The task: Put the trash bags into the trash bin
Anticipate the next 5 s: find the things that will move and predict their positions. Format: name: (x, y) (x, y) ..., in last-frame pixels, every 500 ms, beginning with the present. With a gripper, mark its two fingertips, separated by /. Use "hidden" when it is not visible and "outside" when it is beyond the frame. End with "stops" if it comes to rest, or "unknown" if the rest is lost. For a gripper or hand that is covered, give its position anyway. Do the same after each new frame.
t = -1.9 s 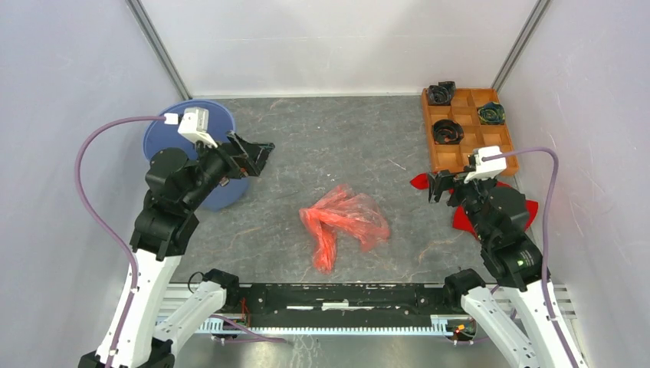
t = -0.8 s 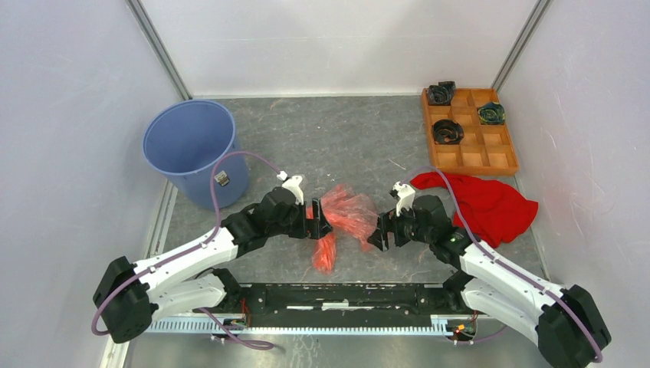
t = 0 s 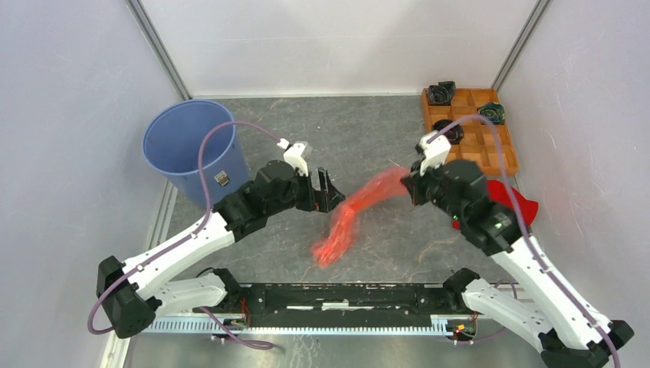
translucent red trash bag: (357, 212) (365, 210) (375, 171) (350, 216) (333, 221) (355, 185) (391, 164) (378, 193) (370, 203) stops
robot's left gripper: (319, 192)/(343, 196) (307, 184)/(331, 189) (322, 198)/(344, 204) (314, 195)/(339, 197) (321, 219)/(340, 220) (367, 162)/(367, 162) (334, 148)/(359, 155) (307, 198)/(331, 203) (324, 205)/(345, 211) (325, 220)/(345, 226) (320, 221)/(339, 226)
robot's right gripper: (401, 179)/(401, 179) (365, 191)/(365, 191) (421, 120)/(421, 120) (405, 197)/(405, 197) (379, 216)/(379, 216) (382, 211)/(382, 211) (369, 193)/(369, 193) (340, 236)/(349, 226) (366, 226)/(388, 210) (374, 230)/(397, 215) (371, 196)/(371, 196)

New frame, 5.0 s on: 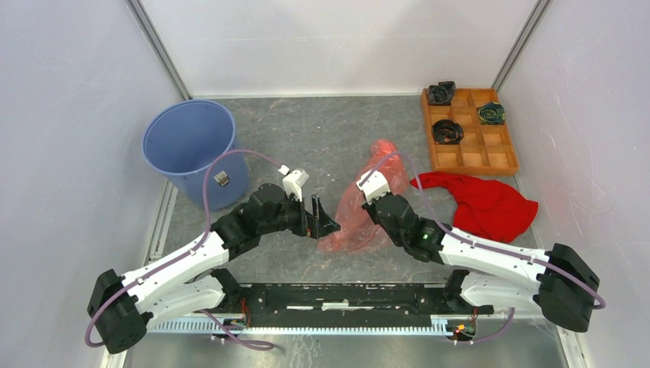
translucent red trash bag: (367, 202) (361, 205) (357, 206) (356, 205) (359, 206) (358, 204) (362, 197) (367, 192) (364, 196) (362, 151) (366, 74)
robot's left gripper: (320, 221)/(339, 226) (329, 212)/(351, 218) (326, 198)/(336, 201) (347, 182)/(347, 182) (360, 190)/(360, 190) (329, 191)/(356, 204) (306, 216)/(330, 224) (314, 229)/(335, 234) (321, 210)/(321, 209) (324, 88)/(324, 88) (310, 142)/(310, 142)
robot's right gripper: (371, 195)/(371, 195) (365, 177)/(365, 177) (372, 176)/(372, 176) (372, 192)/(380, 187) (365, 201)/(392, 188) (376, 168)/(376, 168) (388, 153)/(388, 153) (390, 142)/(390, 142) (396, 163)/(396, 163) (387, 84)/(387, 84) (384, 146)/(384, 146)

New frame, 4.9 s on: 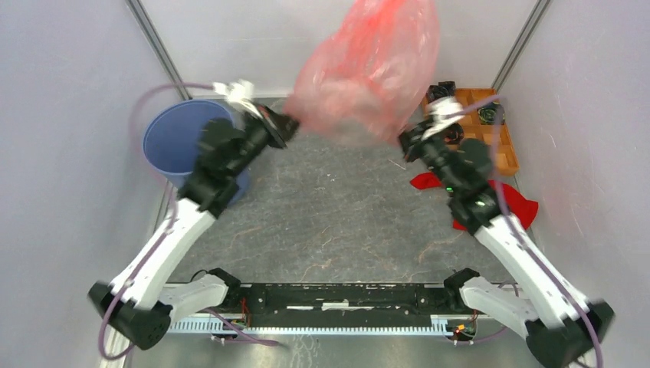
translucent red trash bag: (368, 69) (358, 108) (349, 144) (347, 180) (345, 192) (341, 197) (343, 199) (345, 199) (343, 197) (343, 197) (354, 196)
robot's left gripper: (306, 118)/(306, 118) (306, 183)/(306, 183) (296, 135)/(296, 135) (302, 160)/(302, 160) (308, 173)/(308, 173) (336, 172)/(336, 172) (352, 166)/(352, 166) (358, 169)/(358, 169) (358, 172)/(359, 172) (313, 167)/(337, 174) (233, 136)/(266, 133)
robot's right gripper: (393, 124)/(393, 124) (387, 175)/(387, 175) (399, 143)/(399, 143) (394, 169)/(394, 169) (391, 187)/(391, 187) (365, 179)/(368, 176) (344, 195)/(358, 179) (338, 193)/(359, 180) (340, 182)/(350, 176) (352, 183)/(352, 183) (369, 183)/(369, 183)

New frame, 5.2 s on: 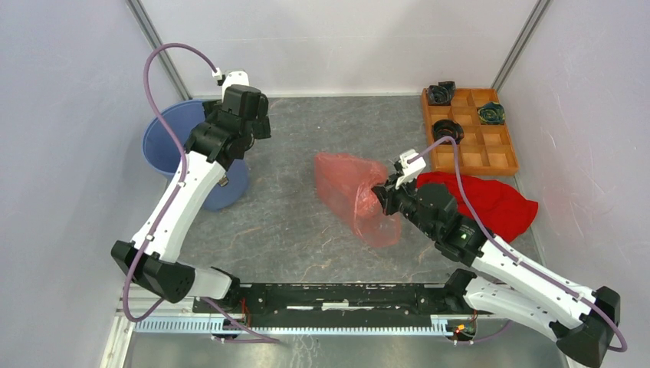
translucent red trash bag: (357, 195) (363, 198) (370, 197) (384, 186) (402, 171) (418, 154) (419, 135) (361, 143) (355, 146) (339, 155) (324, 161)
blue trash bin: (196, 153) (196, 155) (201, 158) (241, 161) (288, 169) (314, 178) (321, 180) stops
robot's left gripper: (223, 130)/(256, 126) (229, 131)/(243, 129) (239, 133)/(239, 133) (287, 149)/(288, 149) (333, 174)/(333, 174) (356, 191)/(365, 199) (353, 171)/(374, 195) (274, 146)/(297, 166) (314, 144)/(346, 152) (258, 174)/(291, 177) (260, 188)/(284, 186)
robot's right gripper: (372, 185)/(372, 185) (381, 185)/(381, 185) (385, 185)/(385, 185) (404, 169)/(404, 169) (420, 157)/(420, 157) (450, 135)/(450, 135) (428, 103)/(428, 103) (365, 115)/(365, 115) (358, 96)/(358, 96) (314, 124)/(314, 124) (295, 130)/(295, 130)

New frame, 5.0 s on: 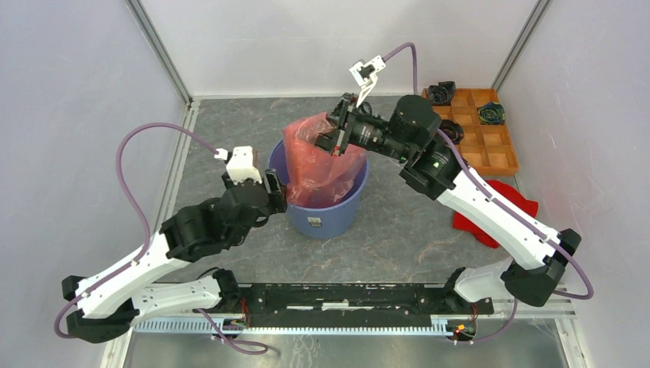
translucent red trash bag: (323, 161) (341, 165) (355, 166) (359, 167) (358, 167) (355, 168) (350, 160) (342, 161) (340, 160) (348, 158) (351, 163)
blue trash bin: (319, 180) (337, 179) (348, 178) stops
robot's left gripper: (259, 187)/(284, 186) (287, 183)/(303, 182) (292, 177)/(318, 179) (338, 157)/(364, 171) (335, 161)/(342, 163) (329, 161)/(329, 161) (317, 164)/(317, 164) (312, 170)/(312, 170) (315, 169)/(315, 169) (296, 179)/(302, 182) (278, 152)/(308, 160)
robot's right gripper: (294, 131)/(294, 131) (333, 130)/(333, 130) (345, 135)/(345, 135) (345, 141)/(345, 141) (344, 143)/(344, 143) (357, 160)/(375, 136) (373, 157)/(398, 129) (371, 154)/(396, 147) (361, 154)/(372, 151) (398, 121)/(398, 121) (392, 128)/(392, 128)

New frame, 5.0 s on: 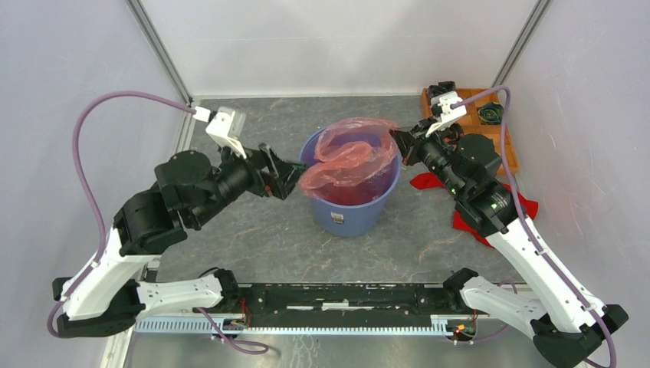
translucent red trash bag: (351, 163) (351, 163) (348, 160) (344, 155) stops
robot's left gripper: (278, 154)/(308, 163) (310, 148)/(338, 153) (298, 102)/(298, 102) (273, 92)/(306, 93) (293, 123)/(321, 129) (299, 140)/(301, 140) (316, 158)/(316, 158) (313, 153)/(313, 153) (298, 153)/(298, 153) (304, 157)/(304, 157) (307, 158)/(307, 158)
robot's right gripper: (392, 128)/(392, 128) (389, 130)/(389, 130) (394, 134)/(394, 134) (391, 130)/(391, 130) (391, 131)/(391, 131) (402, 131)/(402, 131) (382, 149)/(382, 149) (389, 151)/(389, 151) (413, 156)/(421, 153) (403, 171)/(427, 165) (394, 175)/(408, 178)

